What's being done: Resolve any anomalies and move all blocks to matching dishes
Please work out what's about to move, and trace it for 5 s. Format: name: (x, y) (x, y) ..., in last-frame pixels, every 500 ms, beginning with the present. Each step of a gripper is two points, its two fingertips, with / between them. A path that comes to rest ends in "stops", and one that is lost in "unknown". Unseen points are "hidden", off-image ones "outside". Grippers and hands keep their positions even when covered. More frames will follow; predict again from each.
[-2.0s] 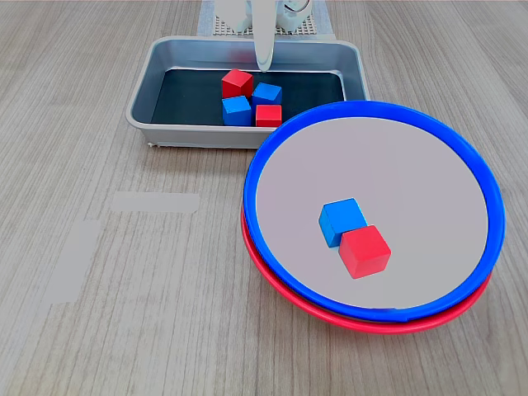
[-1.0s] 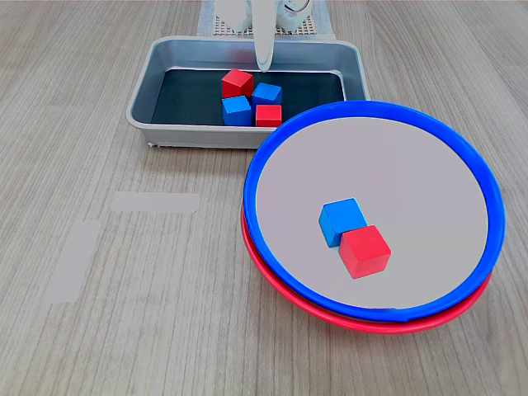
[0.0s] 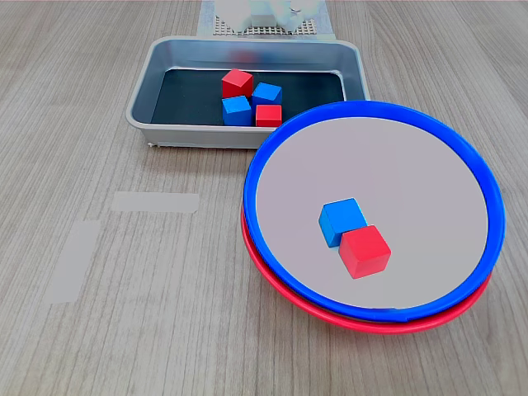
blue-rimmed dish: (374, 211) (374, 211) (374, 211) (376, 200) (378, 196) (379, 201) (380, 203) (381, 202) (384, 192) (389, 167) (395, 142)
red-rimmed dish: (368, 233) (368, 233) (368, 233) (373, 233) (376, 234) (377, 235) (379, 235) (380, 235) stops
blue cube: (342, 223) (342, 223) (342, 223) (344, 215) (348, 216) (355, 230) (358, 236) (360, 237) (366, 229) (377, 210) (388, 192)
red cube: (365, 252) (365, 252) (365, 252) (371, 241) (380, 239) (391, 249) (398, 251) (401, 249) (409, 238) (424, 212) (439, 186)
white robot gripper: outside (306, 85)/(358, 93) (315, 125)/(363, 136) (307, 111)/(337, 121) (298, 100)/(318, 109) (288, 96)/(310, 99) (300, 100)/(322, 104) (328, 110)/(348, 119) (342, 105)/(359, 118) (335, 80)/(349, 92) (329, 55)/(338, 66)

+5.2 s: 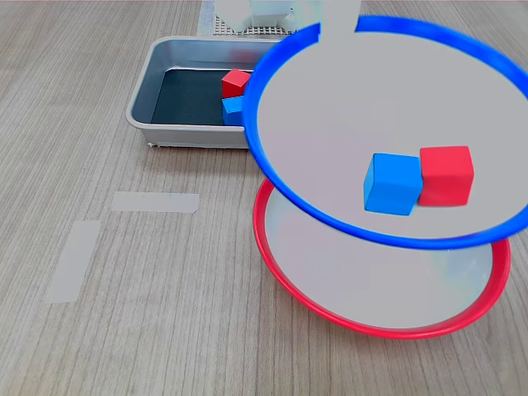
blue-rimmed dish: (398, 132) (184, 170) (115, 211) (123, 229) stops
blue cube: (393, 184) (179, 218) (114, 253) (124, 268) (121, 264) (120, 262) (120, 262) (120, 262) (119, 262) (118, 261) (115, 257)
red cube: (445, 176) (227, 218) (158, 256) (166, 269) (161, 264) (160, 262) (160, 262) (160, 262) (160, 258) (170, 227) (245, 146)
white robot gripper: (327, 45)/(334, 56) (171, 72)/(167, 84) (127, 114)/(119, 126) (138, 137)/(128, 153) (141, 120)/(133, 135) (161, 138)/(155, 164) (171, 184)/(162, 223) (156, 215)/(141, 260) (157, 227)/(143, 271) (172, 216)/(165, 246) (241, 136)/(249, 158)

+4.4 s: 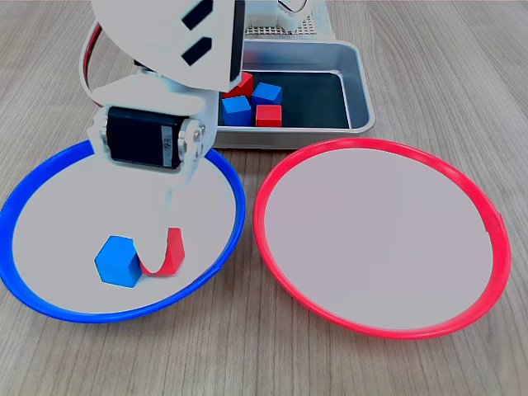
red cube: (160, 252) (211, 129) (380, 213) (377, 234) (375, 255) (374, 263) stops
blue cube: (266, 98) (266, 98) (266, 98) (266, 98) (266, 98) (267, 99) (270, 95) (259, 91) (172, 161) (129, 231) (129, 231)
white robot gripper: (162, 239)/(153, 271) (214, 124)/(212, 146) (349, 186)/(397, 207) (300, 141)/(347, 157) (252, 96)/(298, 107) (240, 88)/(284, 96) (252, 96)/(292, 104) (244, 88)/(273, 101) (169, 136)/(190, 161) (169, 120)/(195, 148) (219, 65)/(236, 90)

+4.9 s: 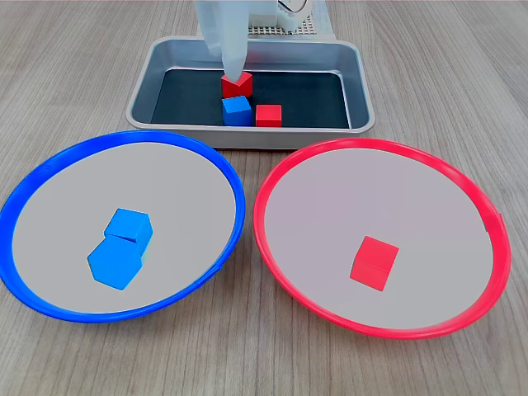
red cube: (374, 263) (374, 263) (374, 263) (374, 263) (374, 263) (374, 263) (374, 263) (374, 263) (374, 263) (375, 264) (385, 271)
blue cube: (237, 112) (236, 113) (209, 130) (172, 152) (154, 214) (158, 251) stops
red cube: (237, 86) hidden hidden hidden (237, 86) (237, 86) (236, 86) (234, 85) (240, 82) (301, 81) (364, 201)
white robot gripper: (216, 54)/(233, 81) (227, 92)/(243, 116) (206, 120)/(213, 144) (172, 145)/(171, 170) (152, 179)/(157, 213) (179, 124)/(206, 151) (203, 70)/(241, 82) (212, 86)/(246, 97) (228, 83)/(255, 95) (283, 76)/(318, 91) (306, 138)/(352, 151)

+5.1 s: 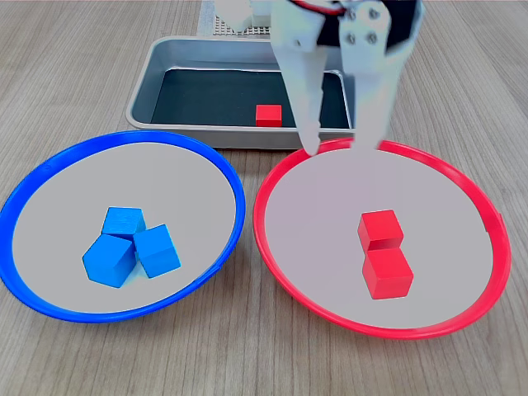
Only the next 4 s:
red cube: (268, 118) (268, 118) (268, 118) (261, 117) (293, 82) (335, 203) (356, 252) stops
white robot gripper: (312, 154)/(361, 167) (211, 92)/(262, 101) (240, 116)/(295, 122) (246, 125)/(277, 129) (281, 83)/(312, 98) (315, 178)/(340, 203) (285, 122)/(296, 140) (260, 63)/(260, 68) (264, 67)/(264, 72)

